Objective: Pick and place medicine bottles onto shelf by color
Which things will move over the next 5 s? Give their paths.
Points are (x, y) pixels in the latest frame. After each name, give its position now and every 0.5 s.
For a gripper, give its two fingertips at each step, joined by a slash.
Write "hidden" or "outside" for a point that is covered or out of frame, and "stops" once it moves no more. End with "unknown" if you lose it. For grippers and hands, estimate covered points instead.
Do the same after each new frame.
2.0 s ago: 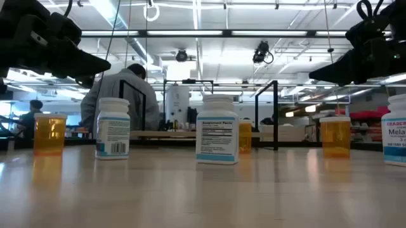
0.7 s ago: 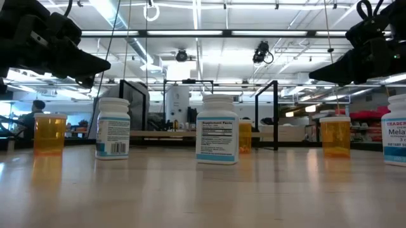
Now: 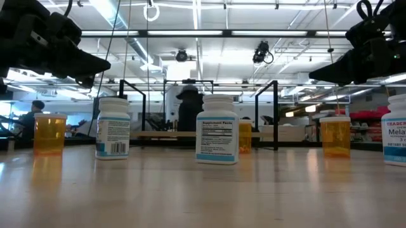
amber pill bottle: (243, 137) (243, 137) (243, 137) (243, 137) (243, 137) (243, 137) (243, 137) (243, 137) (241, 134) (234, 119) (227, 105)
robot's left gripper: (110, 67)/(108, 65) (116, 54)/(115, 53) (122, 46)/(120, 33) (132, 46)/(132, 34) (137, 55)/(134, 41) (137, 54)/(133, 40) (137, 55)/(133, 41) (137, 57)/(133, 43) stops
robot's right gripper: (309, 78)/(308, 78) (309, 78)/(308, 79) (306, 64)/(306, 65) (287, 57)/(287, 63) (250, 79)/(251, 84) (248, 97)/(250, 98) (247, 102)/(249, 102) (244, 126)/(246, 123) (239, 131)/(242, 128) (240, 130)/(241, 128) (228, 108)/(231, 107)

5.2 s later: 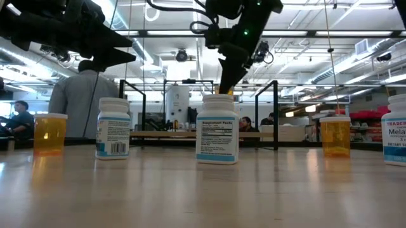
amber pill bottle: (224, 99) (233, 106) (238, 110) (238, 113) (232, 114) (215, 97) (226, 110) (232, 120) hidden hidden hidden
robot's right gripper: (222, 95)/(225, 94) (235, 104)/(239, 103) (238, 106)/(239, 104) (236, 110)/(237, 108) (232, 113)/(235, 112) (209, 89)/(213, 88) (225, 108)/(230, 107) (231, 118)/(236, 117) (227, 110)/(233, 109) (211, 98)/(216, 98) (221, 103)/(221, 103)

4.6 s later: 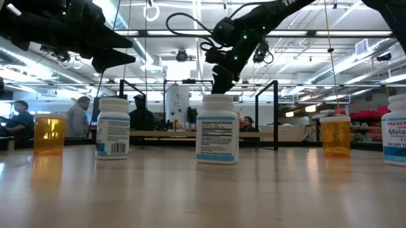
robot's left gripper: (136, 60)/(133, 45) (136, 61)/(132, 47) (136, 61)/(134, 49) (136, 60)/(138, 50) (135, 64)/(137, 53) (135, 64)/(137, 53) (135, 63)/(137, 53) (135, 62)/(136, 50) (132, 66)/(129, 51) stops
robot's right gripper: (211, 100)/(214, 99) (223, 102)/(223, 102) (220, 102)/(220, 102) (219, 116)/(219, 116) (226, 118)/(226, 118) (228, 118)/(228, 118) (230, 91)/(230, 91) (231, 66)/(230, 66) (259, 73)/(258, 76) (308, 106)/(301, 103) (240, 68)/(238, 80)

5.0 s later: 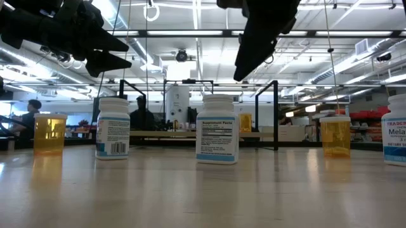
white supplement bottle: (217, 129) (217, 129) (217, 129) (217, 129) (218, 129) (224, 117) (234, 102) (244, 106) (247, 115) stops
robot's right gripper: (240, 68)/(238, 80) (216, 74)/(217, 86) (218, 96)/(220, 103) (215, 101)/(219, 106) (218, 103)/(219, 106) (219, 106)/(221, 108) (229, 83)/(234, 82) (237, 94)/(244, 92) (240, 104)/(248, 102) (240, 105)/(250, 103) (238, 96)/(247, 94)

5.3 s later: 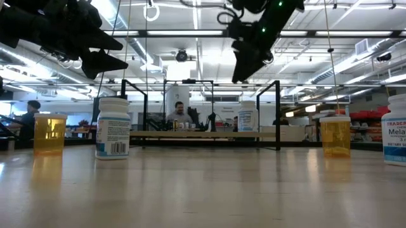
white melatonin bottle: (401, 130) (401, 130) (401, 130) (401, 130) (401, 130) (401, 130) (401, 130) (398, 129) (363, 111) (258, 70) (238, 86)
robot's right gripper: (234, 82)/(240, 81) (294, 80)/(293, 82) (341, 110)/(334, 108) (337, 108)/(330, 108) outside/(398, 99) outside/(400, 98) outside outside/(405, 111) (383, 85)/(369, 96) (251, 50)/(249, 57) (203, 65)/(206, 67)

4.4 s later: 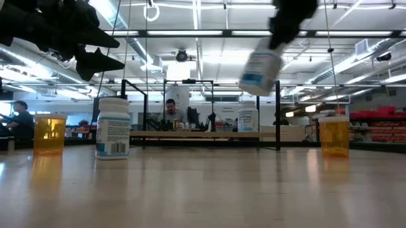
white melatonin bottle: (262, 67) (242, 83) (222, 98) (211, 108) (216, 117) stops
robot's left gripper: (124, 66)/(119, 46) (124, 66)/(119, 46) (124, 66)/(119, 46) (125, 65)/(119, 47) (128, 59)/(122, 41) (128, 57)/(123, 39) (128, 57)/(123, 39) (128, 58)/(122, 40) (128, 58)/(123, 39) (124, 59)/(116, 40) (124, 54)/(114, 32)
robot's right gripper: (272, 50)/(268, 59) (207, 62)/(210, 64) (205, 95)/(208, 93) (211, 100)/(214, 100) (216, 107)/(219, 107) (215, 110)/(218, 110) (218, 111)/(223, 110) (221, 105)/(225, 104) (210, 65)/(212, 69) (271, 82)/(262, 86) (324, 88)/(319, 93)

